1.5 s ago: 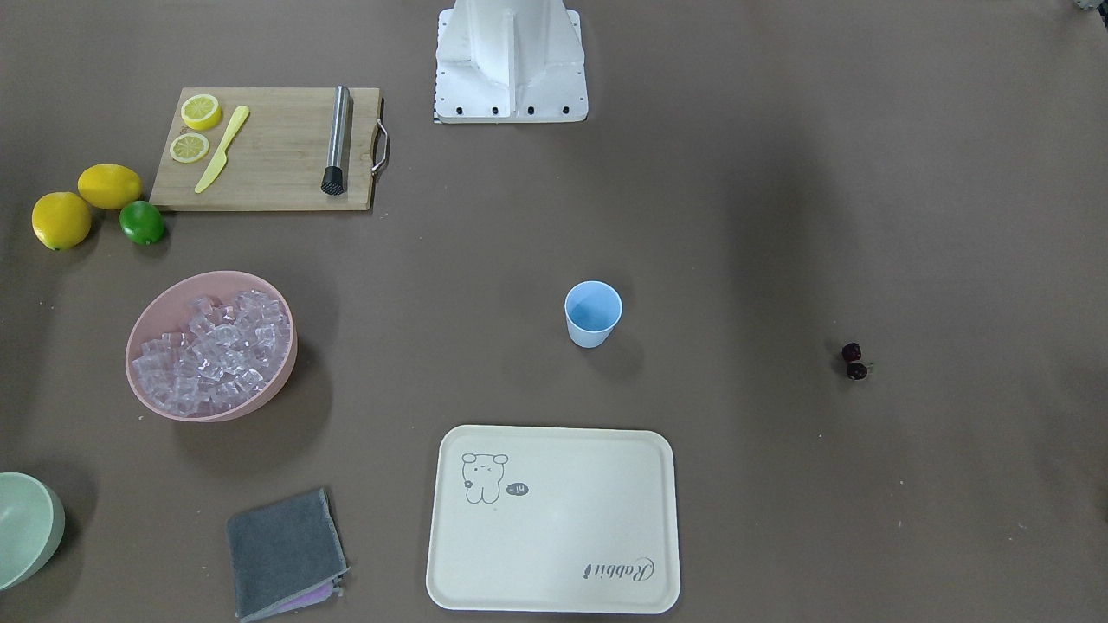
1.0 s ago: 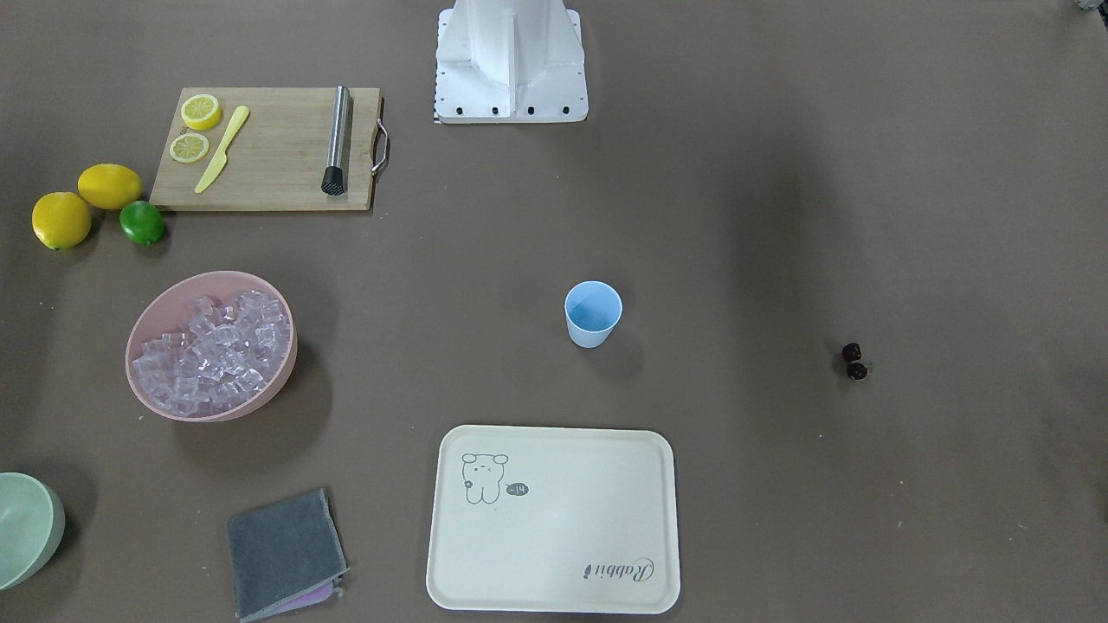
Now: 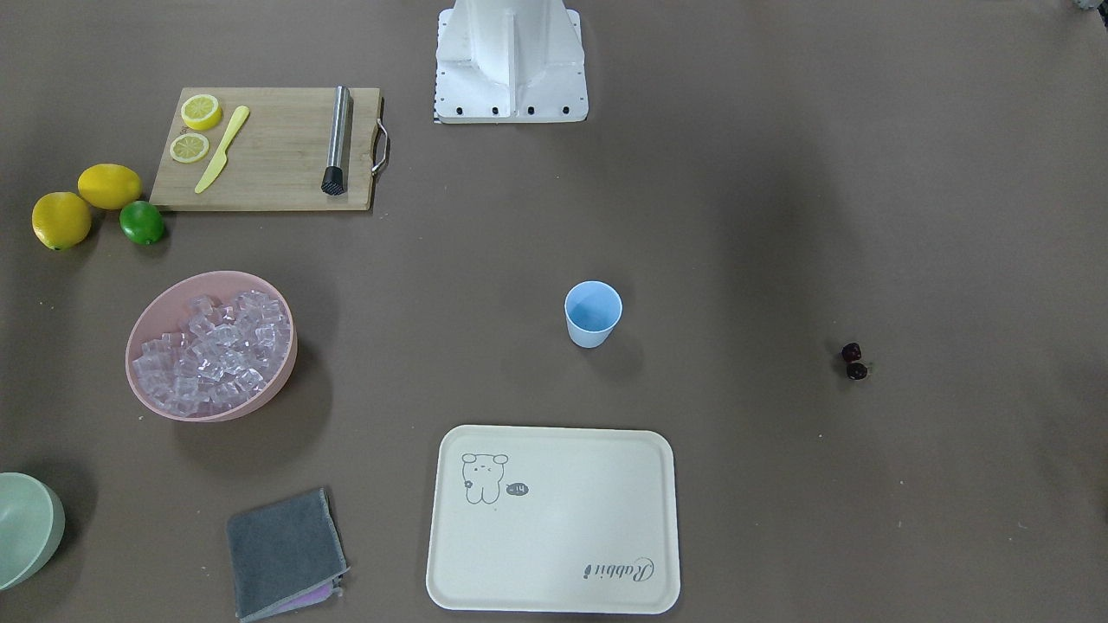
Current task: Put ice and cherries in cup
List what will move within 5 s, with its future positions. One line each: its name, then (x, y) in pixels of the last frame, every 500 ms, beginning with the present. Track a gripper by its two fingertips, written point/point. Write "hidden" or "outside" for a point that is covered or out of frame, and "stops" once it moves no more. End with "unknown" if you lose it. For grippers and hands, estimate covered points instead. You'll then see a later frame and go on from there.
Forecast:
clear ice cube: (225, 343) (225, 343) (225, 343) (225, 343) (225, 343) (225, 343) (225, 343) (225, 341) (226, 337) (225, 334) (266, 333)
robot's right gripper: outside outside (115, 277)/(42, 309) (217, 301)/(149, 331) (239, 324)/(175, 354) (250, 327)/(187, 355) (251, 329)/(194, 354) (245, 334)/(210, 350) (242, 333)/(216, 345) (234, 330)/(218, 337) (229, 326)/(212, 333)

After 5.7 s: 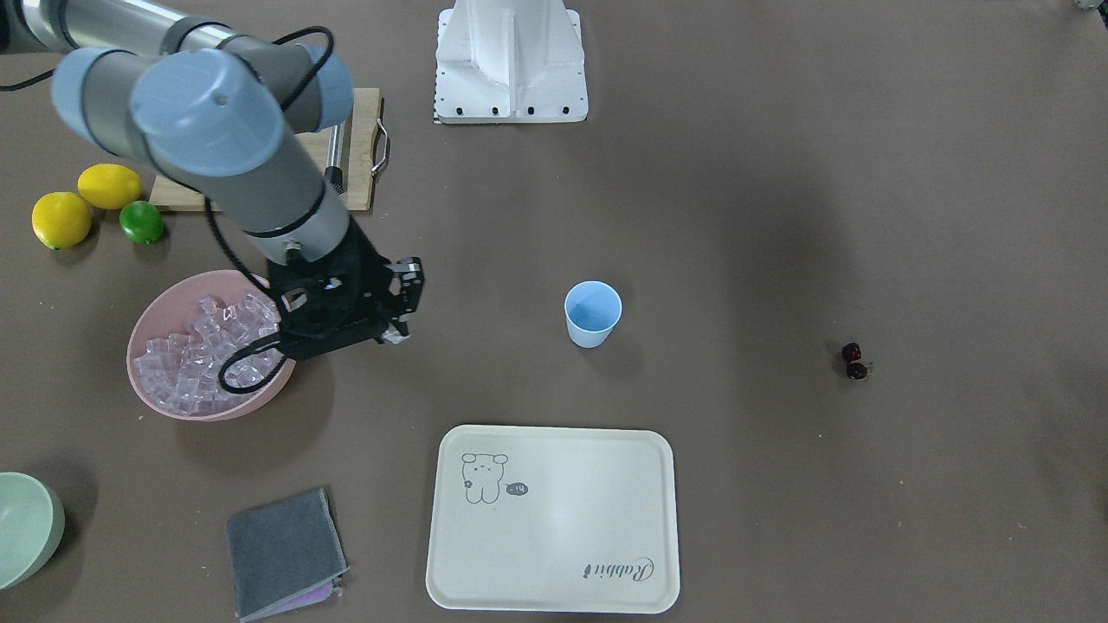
clear ice cube: (395, 336) (472, 324) (549, 312) (601, 306) (591, 317) stops
robot's left gripper: outside outside outside/(1103, 312) outside/(1102, 312) outside/(1102, 313) outside/(1102, 313) outside/(1096, 314) stops
robot's right gripper: (401, 332)/(382, 338) (554, 331)/(536, 335) (610, 315)/(593, 320) (619, 302)/(594, 309) (604, 318)/(531, 335) (390, 363)/(307, 379) (240, 370)/(153, 388) (229, 366)/(146, 382) (231, 362)/(154, 378) (217, 368)/(157, 380) (217, 374)/(163, 385)

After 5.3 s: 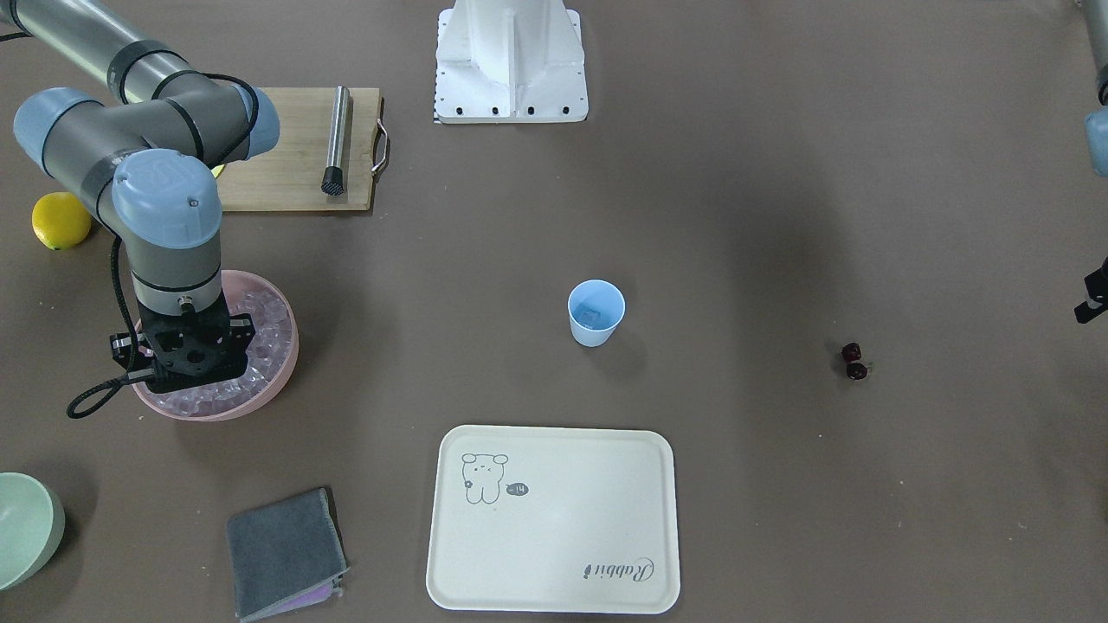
clear ice cube: (211, 369) (212, 369) (214, 369) (266, 356) (450, 309) (532, 298) (558, 306) (583, 314) (592, 317) stops
robot's right gripper: (214, 376)/(167, 385) (204, 379)/(184, 383) (208, 376)/(188, 381) (254, 355)/(233, 360) (454, 302)/(435, 305) (590, 285)/(573, 287) (605, 290)/(588, 293) (618, 300)/(586, 306) (594, 285)/(522, 298) (356, 296)/(278, 323) (240, 311)/(164, 341)

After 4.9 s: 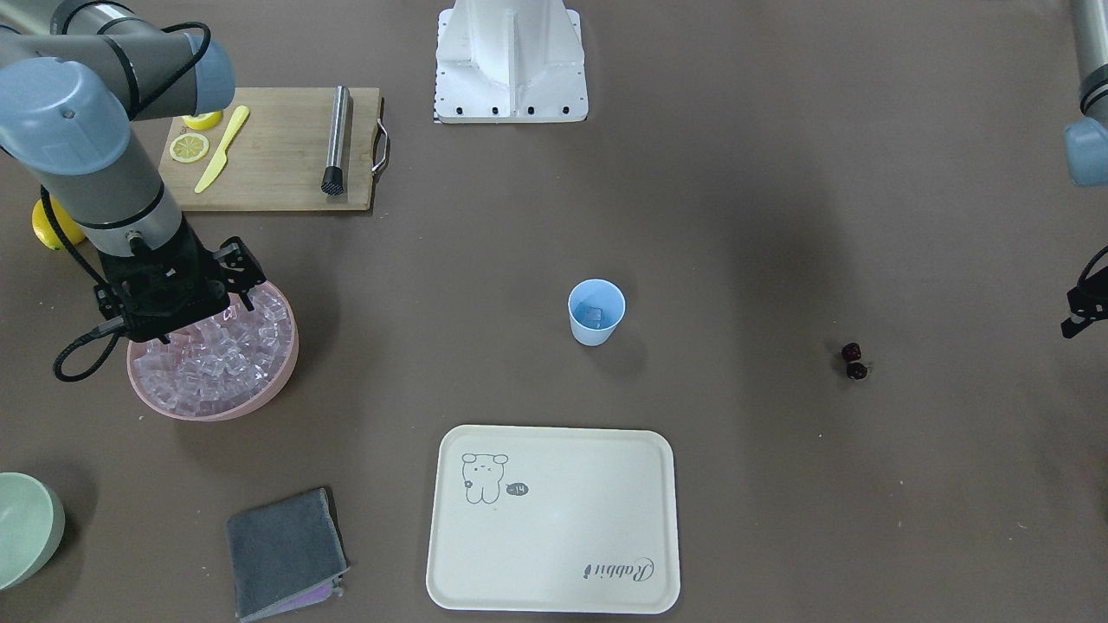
clear ice cube: (232, 362) (232, 362) (232, 362) (232, 362) (232, 362) (231, 362) (228, 363) (226, 355) (264, 340) (375, 331) (498, 315)
robot's left gripper: outside/(1066, 333) outside/(1059, 335) outside/(1056, 335) outside/(1056, 335) outside/(1055, 338) outside/(1054, 342) stops
robot's right gripper: (251, 308)/(174, 339) (225, 342)/(154, 375) (226, 356)/(158, 390) (239, 350)/(172, 386) (250, 345)/(185, 380) (255, 346)/(200, 374) (246, 354)/(216, 369) (236, 353)/(215, 364) (258, 330)/(236, 341) (398, 326)/(375, 335) (555, 316)/(533, 322)

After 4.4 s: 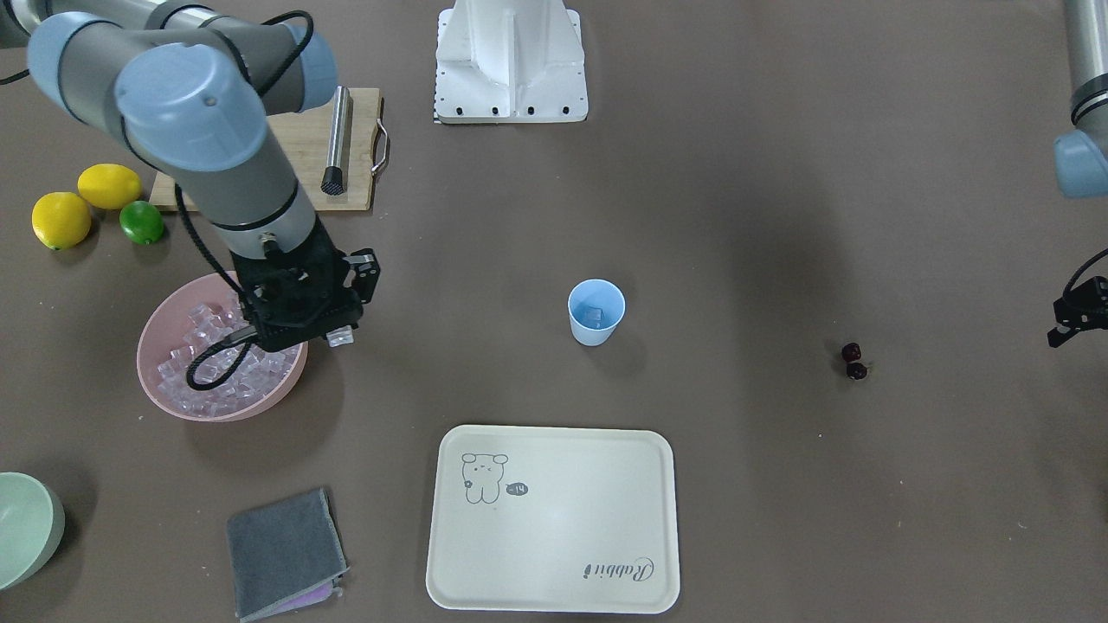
clear ice cube: (339, 336) (463, 319) (576, 304) (589, 293) (597, 313) stops
pair of dark cherries: (853, 360) (853, 360) (853, 360) (853, 360) (853, 360) (853, 360) (853, 360) (854, 360) (855, 361) (820, 359) (758, 355)
robot's left gripper: outside/(1052, 342) outside/(1050, 344) outside/(1045, 351) outside/(1057, 356) outside/(1055, 354) (1099, 381)/(1020, 358) (937, 369)/(871, 346) (886, 365)/(827, 343) (882, 363)/(834, 345) (856, 359)/(845, 355) (794, 358)/(784, 354)
robot's right gripper: (349, 325)/(325, 334) (523, 325)/(500, 331) (583, 300)/(562, 305) (595, 290)/(576, 295) (604, 304)/(583, 310) (625, 291)/(564, 309) (480, 293)/(400, 320) (175, 291)/(87, 333) (28, 261)/outside outside outside

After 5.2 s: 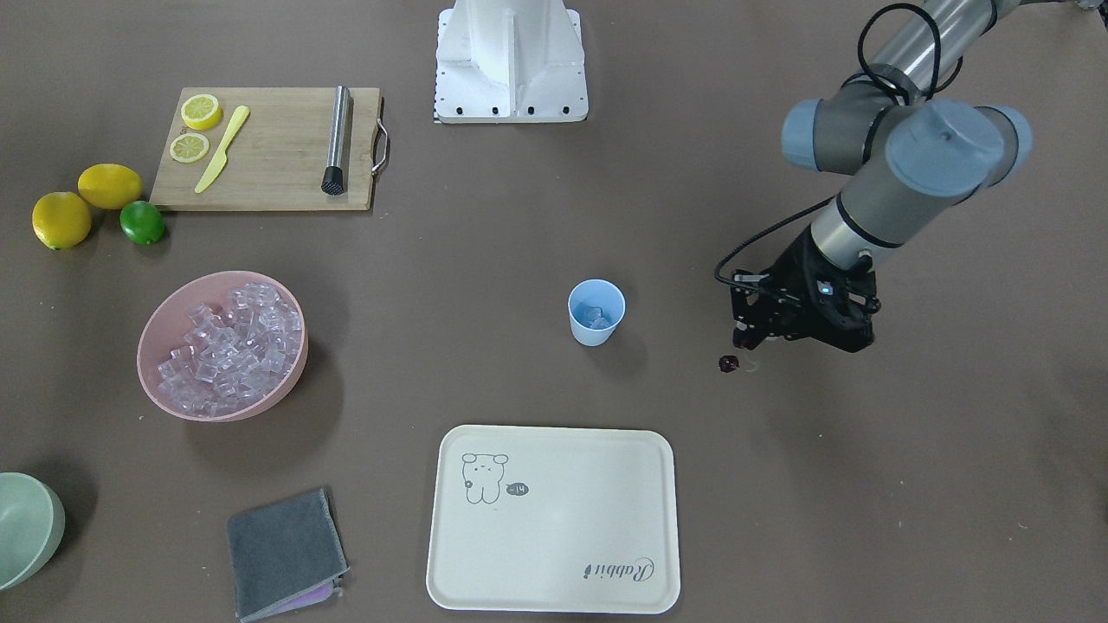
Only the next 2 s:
pair of dark cherries: (736, 353) (653, 323) (599, 306) (595, 308) (590, 311)
robot's left gripper: (753, 346)/(743, 342) (636, 306)/(627, 302) (606, 291)/(597, 287) (628, 292)/(587, 275) (807, 335)/(740, 317)

